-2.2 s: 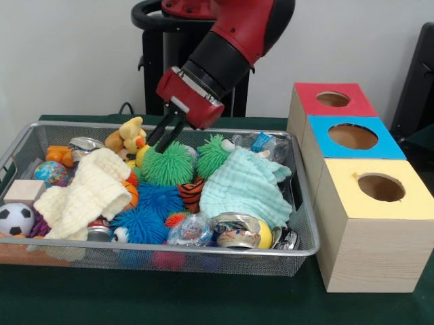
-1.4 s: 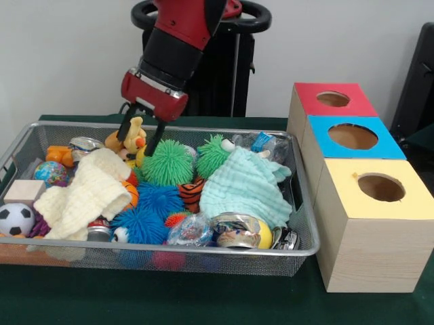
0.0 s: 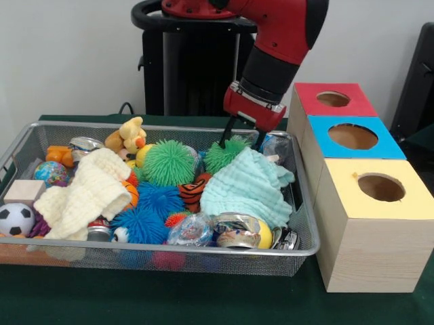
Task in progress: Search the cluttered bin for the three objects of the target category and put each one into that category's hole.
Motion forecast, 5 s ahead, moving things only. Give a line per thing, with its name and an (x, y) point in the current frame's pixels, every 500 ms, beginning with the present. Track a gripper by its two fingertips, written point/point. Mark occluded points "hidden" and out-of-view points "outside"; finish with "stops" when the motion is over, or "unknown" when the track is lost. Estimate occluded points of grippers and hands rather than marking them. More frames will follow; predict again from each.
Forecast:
green spiky ball with eyes: (226, 158) (229, 156) (220, 158) (217, 161) (217, 161) (219, 158) (216, 158) (213, 154) (196, 144) (176, 147) (164, 166)
gripper: (243, 157)/(223, 146) (246, 162)/(227, 152) (233, 171)/(215, 160) (230, 177)/(212, 166) (229, 175)/(211, 164) (222, 163)/(222, 163) (218, 161)/(218, 161) (215, 154)/(214, 153) (197, 140)/(197, 139) (173, 153)/(173, 152) (170, 167)/(170, 166)

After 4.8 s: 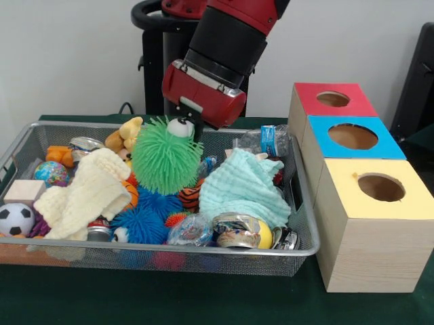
green spiky ball with eyes: (167, 155) (161, 176) (146, 174) (140, 173) (158, 170) (166, 173) (170, 181) (174, 200) (178, 201) (182, 200) (182, 200)
mint green cloth: (244, 190) (244, 190) (244, 190) (244, 190) (245, 190) (245, 190) (245, 190) (253, 188) (264, 185) (259, 186) (256, 188)
green spiky ball: hidden (174, 166) (174, 166) (178, 166) (191, 165) (196, 165) (193, 165) (188, 166) stops
gripper: (170, 157)/(170, 156) (161, 176)/(161, 176) (134, 174)/(134, 174) (147, 172)/(147, 172) (170, 172)/(167, 171) (187, 174)/(165, 170) (196, 172)/(172, 167) (245, 165)/(221, 160) (273, 161)/(250, 155) (260, 171)/(238, 165) (241, 178)/(241, 178)

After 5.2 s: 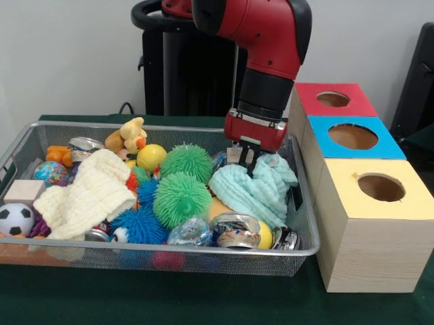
mint green cloth: (255, 189) (251, 186) (218, 169) (186, 143) (178, 131) (192, 103) (201, 76) (225, 67) (267, 89) (287, 143) (283, 164)
gripper: (239, 179)/(239, 179) (234, 173)/(234, 173) (189, 138)/(189, 138) (172, 101)/(172, 101) (180, 87)/(180, 87) (197, 53)/(197, 53) (201, 20)/(201, 20) (236, 14)/(236, 14) (292, 50)/(292, 50) (299, 109)/(299, 109) (269, 133)/(269, 133)

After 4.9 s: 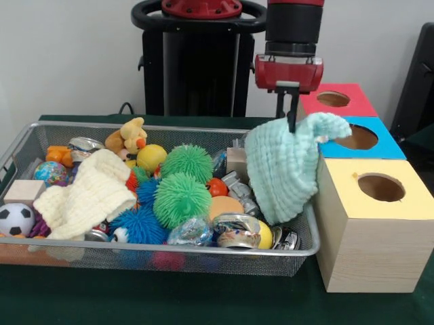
mint green cloth: (286, 165) (269, 161) (266, 156) (256, 161) (254, 164) stops
gripper: (281, 130)/(281, 130) (258, 133)/(256, 133) (264, 133)/(242, 131) (239, 136)/(217, 133) (201, 136)/(180, 133) (201, 128)/(180, 125) (209, 132)/(188, 130) (200, 143)/(182, 141) (196, 146)/(179, 145) (195, 148)/(177, 148) (197, 153)/(177, 152)

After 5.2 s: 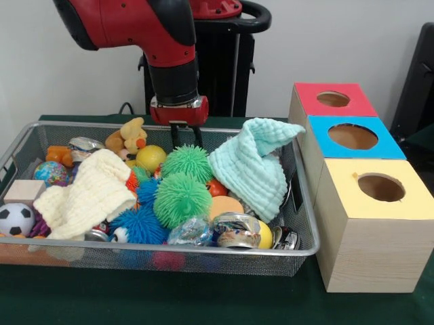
green spiky ball with eyes: (182, 200) (182, 200) (182, 200) (182, 200) (182, 200) (182, 200) (181, 199) (168, 198) (162, 198) stops
mint green cloth: (254, 165) (254, 165) (254, 165) (254, 165) (254, 165) (254, 165) (253, 166) (253, 167) (253, 167) (257, 168) (261, 170)
green spiky ball: (187, 167) (187, 167) (184, 169) (187, 169) (187, 169) (187, 169) (183, 169) (165, 164) (159, 162) (183, 166) (203, 171)
yellow tennis ball: (151, 158) (151, 158) (149, 159) (151, 158) (151, 158) (151, 158) (149, 159) (145, 157) (143, 156) (158, 158) (160, 163)
yellow plush toy: (133, 135) (133, 135) (132, 135) (133, 135) (133, 135) (133, 135) (131, 136) hidden (125, 122) (141, 132) (153, 147)
gripper: (197, 153)/(179, 153) (193, 153)/(182, 153) (183, 149)/(172, 149) (162, 130)/(162, 130) (154, 127)/(154, 127) (155, 159)/(155, 159) (190, 186)/(168, 189) (147, 181)/(130, 184) (132, 171)/(114, 174) (173, 166)/(152, 169) (231, 169)/(209, 173)

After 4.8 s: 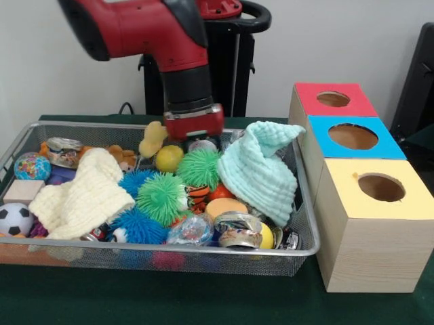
green spiky ball: (201, 169) (206, 173) (202, 174) (196, 173) (195, 173) (194, 174) (193, 174) (191, 173) (182, 172) (180, 170) (180, 169)
multicolored crumpled wrapper: hidden hidden hidden hidden hidden hidden (163, 177) (161, 175) (151, 155) (149, 127) (159, 121)
yellow tennis ball: (170, 159) (146, 170) (141, 171) (141, 171) (140, 170) (141, 171) (140, 171) (137, 169) (128, 160) (136, 166) (140, 170)
yellow plush toy: (153, 139) (152, 158) (146, 158) (142, 157) stops
gripper: (220, 168)/(198, 172) (222, 171)/(200, 174) (204, 172)/(183, 175) (183, 170)/(162, 172) (184, 172)/(163, 173) (172, 175)/(172, 175) (169, 175)/(169, 175) (163, 174)/(163, 174) (148, 136)/(148, 136) (154, 96)/(154, 96) (182, 102)/(182, 102)

